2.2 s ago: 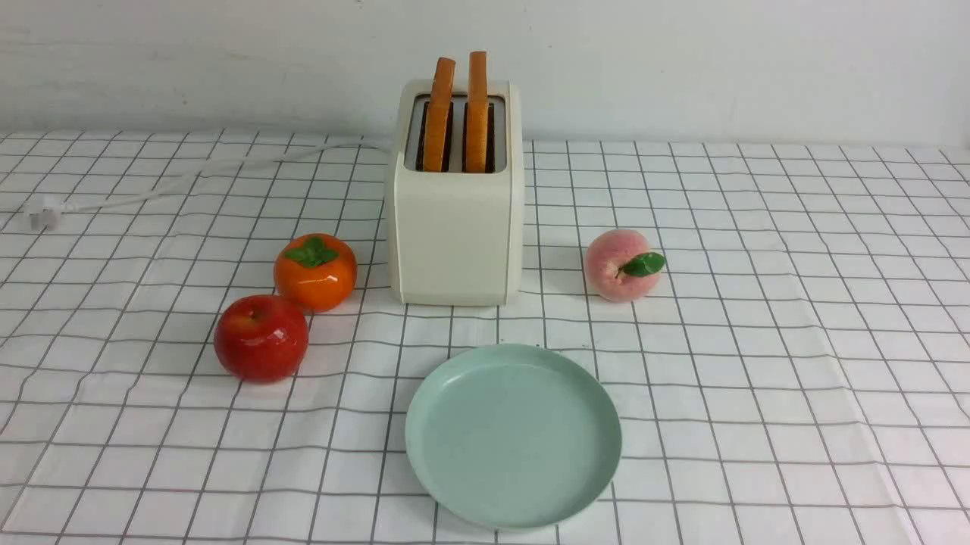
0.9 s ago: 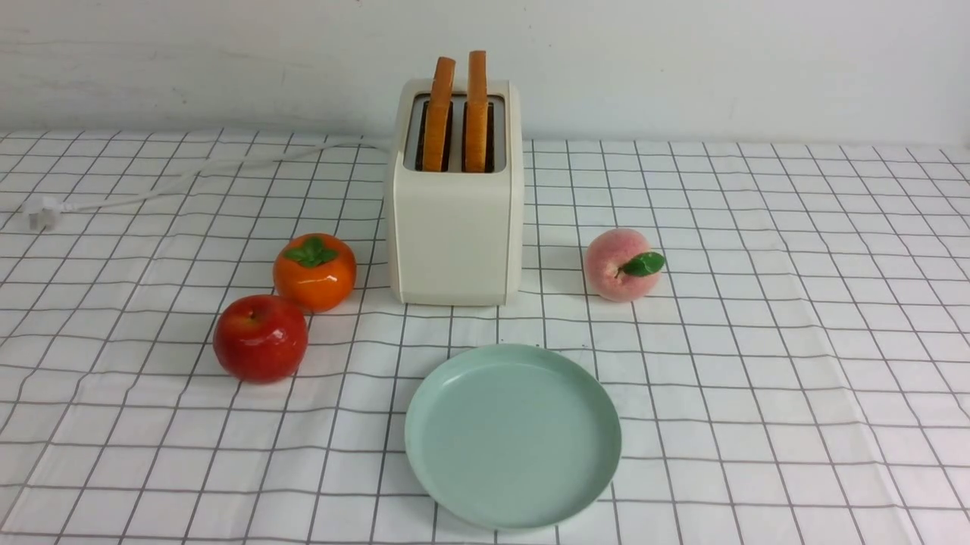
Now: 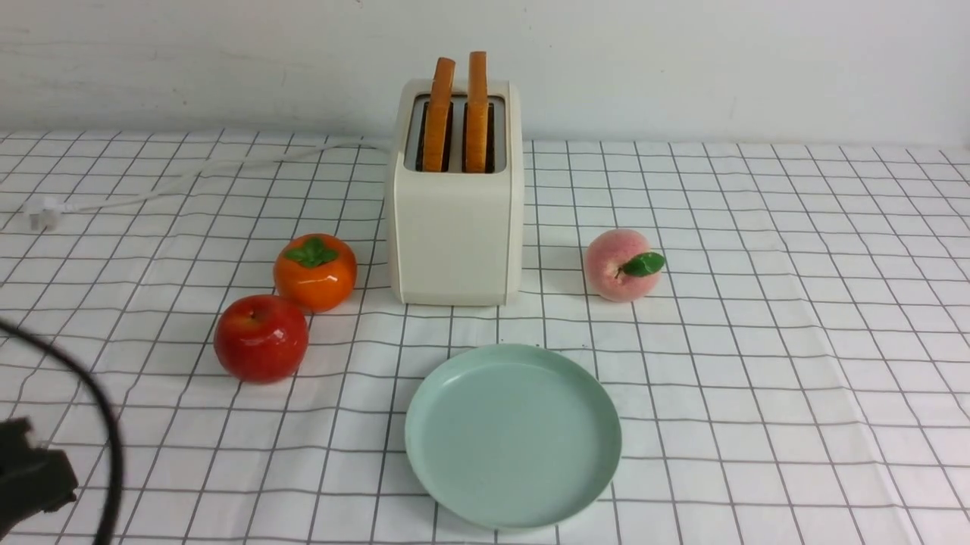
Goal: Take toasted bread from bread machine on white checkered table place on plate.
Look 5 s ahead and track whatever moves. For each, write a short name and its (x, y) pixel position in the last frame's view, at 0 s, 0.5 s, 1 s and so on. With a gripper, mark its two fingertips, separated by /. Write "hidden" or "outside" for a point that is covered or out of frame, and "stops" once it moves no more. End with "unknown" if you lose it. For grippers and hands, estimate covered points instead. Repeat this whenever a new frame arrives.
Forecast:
toasted bread slice: (438, 123) (438, 123) (438, 123) (438, 123) (431, 121) (416, 84) (418, 45) (476, 212) (534, 378) (530, 417) (507, 425)
robot's left gripper: (56, 475)/(56, 475) (299, 200)/(299, 200) (417, 62)/(459, 66) (419, 72)/(467, 79) (416, 96)/(459, 104) (423, 101)/(436, 102) outside (542, 360)/(558, 360) (548, 365)/(561, 368) (519, 370)/(562, 386) (503, 255)/(546, 283)

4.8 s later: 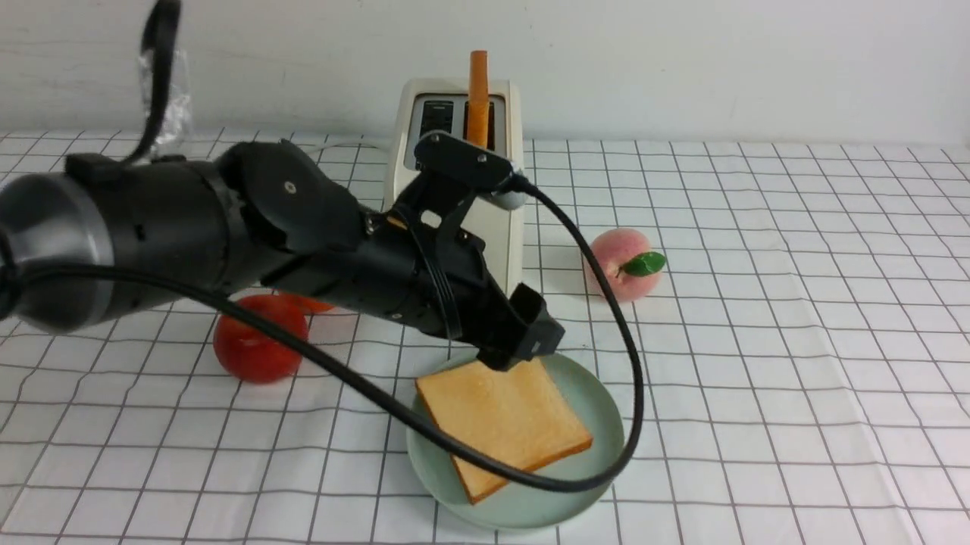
toasted bread slice: (476, 120) (476, 120) (476, 120) (476, 120) (476, 120) (476, 120) (476, 120) (474, 117) (532, 70) (622, 134) (607, 345)
robot's left gripper: (497, 301)/(556, 339) (487, 218)/(487, 218) (305, 207)/(305, 207) (251, 258)/(251, 258) (251, 252)/(251, 252) (247, 270)/(247, 270) (247, 270)/(247, 270) (247, 270)/(247, 270) (247, 270)/(247, 270) (236, 281)/(236, 281) (225, 278)/(225, 278)
robot's right gripper: outside outside outside outside (883, 435)/(915, 441) (625, 184)/(639, 183) (441, 97)/(504, 91) (452, 110)/(475, 107) outside outside (527, 376)/(541, 375)

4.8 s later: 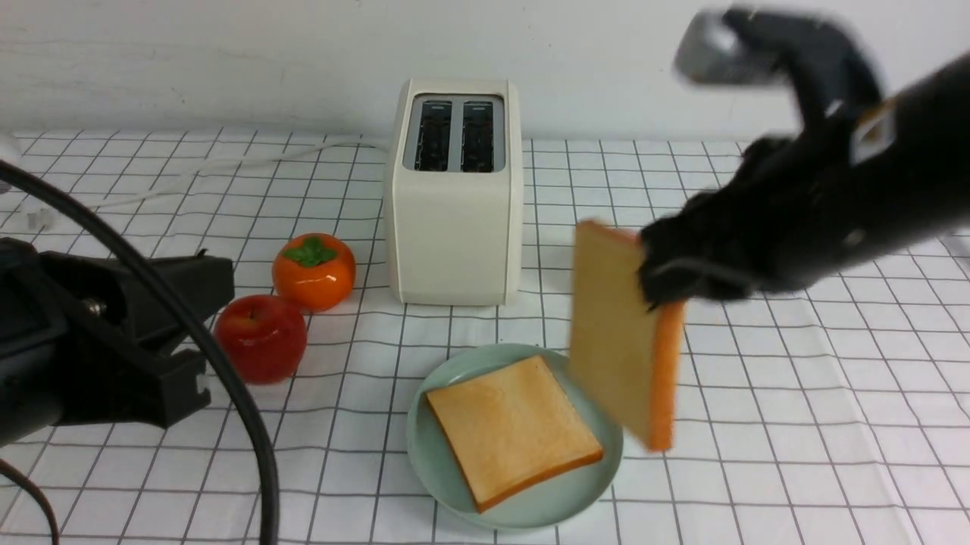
toasted bread slice: (624, 333) (581, 362) (537, 390) (502, 415) (505, 422) (508, 430) stops
robot's left gripper: (225, 276)/(225, 276) (224, 280)/(225, 280) (224, 280)/(225, 280) (224, 280)/(225, 280) (173, 267)/(173, 267) (79, 481)/(79, 481) outside outside outside outside outside
robot's right gripper: (643, 283)/(660, 281) (500, 345)/(512, 348) (532, 350)/(541, 355) (558, 391)/(596, 402) (851, 340)/(873, 339) outside outside outside outside stops

